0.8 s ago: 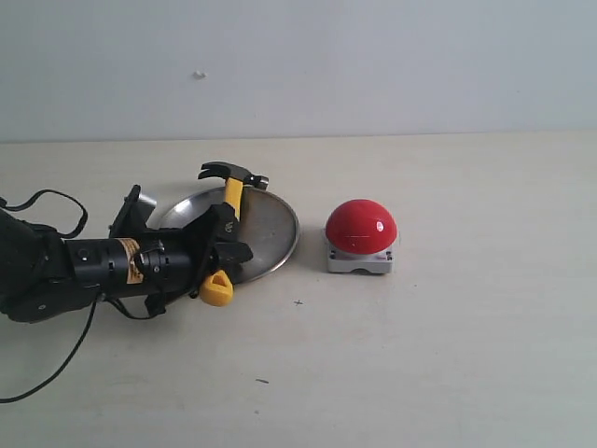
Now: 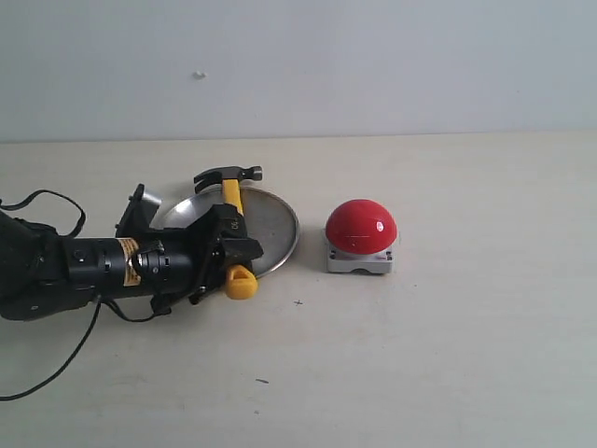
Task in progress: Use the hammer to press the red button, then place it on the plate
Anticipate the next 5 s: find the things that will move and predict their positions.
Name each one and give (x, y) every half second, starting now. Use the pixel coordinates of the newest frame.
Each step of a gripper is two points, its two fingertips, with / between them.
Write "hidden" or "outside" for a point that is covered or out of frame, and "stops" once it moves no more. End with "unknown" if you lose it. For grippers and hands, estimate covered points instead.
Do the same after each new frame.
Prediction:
robot's left gripper: (244, 271)/(262, 247) (215, 266)/(233, 242) (208, 250)/(220, 231) (110, 137)/(110, 137) outside outside outside outside outside stops

